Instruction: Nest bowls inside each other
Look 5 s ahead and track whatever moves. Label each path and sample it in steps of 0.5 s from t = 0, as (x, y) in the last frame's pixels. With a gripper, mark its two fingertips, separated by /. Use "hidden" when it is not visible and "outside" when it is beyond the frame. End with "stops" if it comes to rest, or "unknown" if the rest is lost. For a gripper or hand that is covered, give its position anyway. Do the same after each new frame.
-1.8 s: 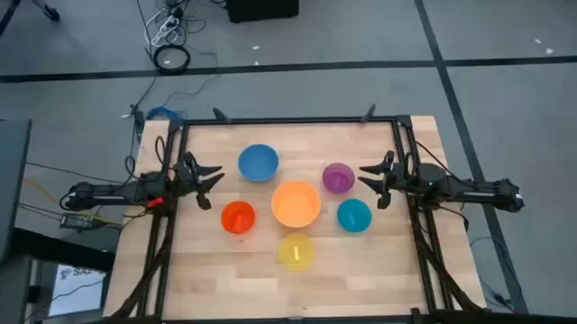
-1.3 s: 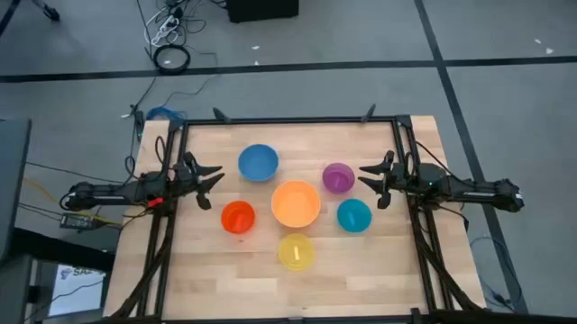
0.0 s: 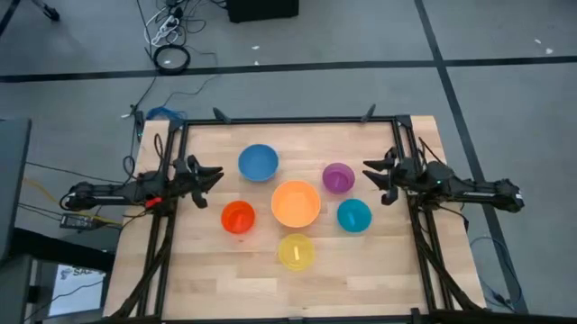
robot's left gripper: (222, 170)/(223, 175) (218, 155)/(221, 161) (237, 142)/(240, 148) (239, 145)/(242, 152) (242, 147)/(245, 154) (236, 146)/(241, 151) stops
robot's right gripper: (364, 170)/(364, 163) (357, 164)/(357, 155) (307, 163)/(308, 155) (285, 159)/(286, 150) (283, 158)/(285, 148) (286, 118)/(292, 110) (267, 139)/(274, 130) (265, 150)/(272, 142) (270, 152)/(278, 145) (268, 162)/(276, 155) (271, 158)/(274, 155)

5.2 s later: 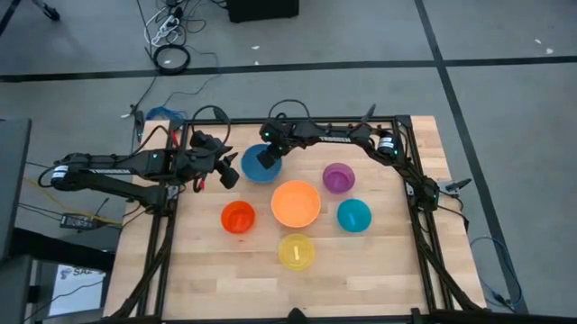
blue bowl: (261, 164) (274, 170) (292, 204) (297, 203) stops
robot's right gripper: (271, 153)/(272, 152) (285, 157)/(285, 157) (299, 182)/(299, 182) (302, 185)/(306, 179) (300, 180)/(308, 169) (301, 170)/(310, 159) (289, 163)/(298, 155) (302, 158)/(311, 150) (336, 164)/(345, 154) (331, 187)/(338, 179) (329, 191)/(336, 183)

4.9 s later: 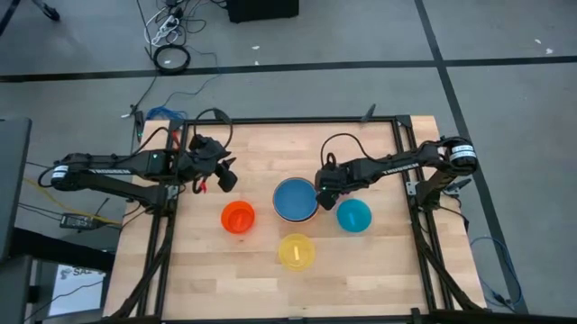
purple bowl: (338, 178) (339, 171) (339, 163) (318, 176) (298, 190) (296, 196) stops
teal bowl: (354, 215) (354, 215) (354, 215) (354, 215) (354, 215) (354, 215) (354, 215) (354, 215) (354, 215) (351, 212) (322, 196)
robot's right gripper: (328, 191)/(336, 183) (331, 184)/(334, 181) (328, 173)/(328, 173) (303, 186)/(303, 186) (292, 204)/(292, 204) (290, 210)/(293, 204) (337, 197)/(342, 189) (360, 202)/(368, 194) (360, 207)/(368, 200) (359, 205)/(360, 204) (335, 183)/(335, 183)

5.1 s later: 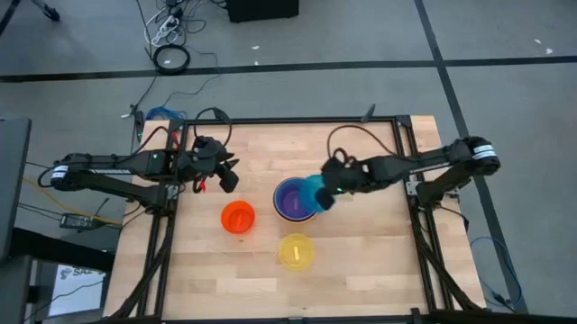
teal bowl: (316, 193) (297, 199) stops
red bowl: (238, 217) (238, 217) (238, 217) (238, 217) (238, 217) (234, 220) (244, 221) (264, 210) (285, 197) (297, 199) (297, 200)
robot's left gripper: (235, 155)/(239, 160) (235, 155)/(239, 160) (235, 164)/(239, 170) (231, 195)/(231, 201) (231, 201)/(231, 208) (233, 204)/(233, 208) (240, 206)/(240, 206) (274, 178)/(274, 178) (287, 174)/(288, 175) (285, 179)/(288, 185) (275, 174)/(278, 181)
robot's right gripper: (323, 182)/(323, 182) (303, 188)/(303, 187) (302, 188)/(308, 181) (315, 188)/(322, 179) (318, 196)/(324, 187) (317, 195)/(324, 186) (320, 193)/(326, 184) (332, 193)/(339, 184) (348, 200)/(356, 192) (349, 200)/(356, 192) (336, 218)/(344, 210)

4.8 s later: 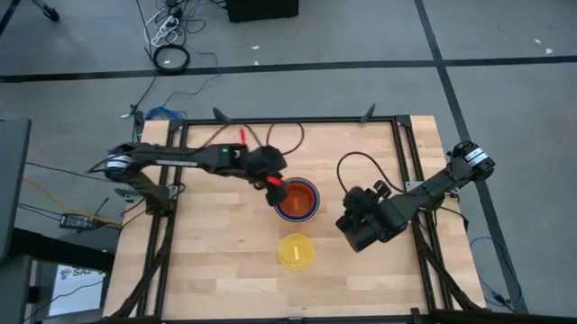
yellow bowl: (296, 252) (296, 252) (299, 248) (302, 244) (305, 239) (296, 200) stops
robot's left gripper: (282, 176)/(285, 183) (262, 182)/(264, 190) (256, 187)/(259, 195) (256, 186)/(259, 194) (256, 185)/(259, 193) (256, 180)/(259, 188) (256, 179)/(259, 187) (256, 180)/(260, 188) (214, 140)/(215, 151) (209, 154)/(211, 164) (214, 143)/(217, 151)
robot's right gripper: (347, 204)/(355, 196) (318, 227)/(325, 220) (314, 240)/(320, 233) (308, 249)/(313, 242) (308, 228)/(308, 228) (301, 188)/(301, 188) (300, 193)/(305, 188) (297, 187)/(302, 179) (365, 178)/(362, 163) (392, 163)/(391, 149) (372, 162)/(373, 149)

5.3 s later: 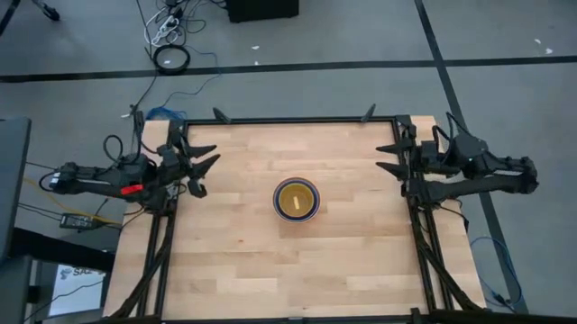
robot's left gripper: (215, 146)/(219, 155) (220, 164)/(222, 172) (225, 172)/(227, 180) (200, 148)/(204, 155) (205, 136)/(210, 144) (164, 106)/(171, 113) (176, 124)/(182, 130) (195, 141)/(199, 148) (206, 153)/(210, 160) (216, 162)/(220, 168) (216, 162)/(220, 168)
robot's right gripper: (375, 162)/(375, 150) (360, 181)/(359, 170) (354, 191)/(354, 180) stops

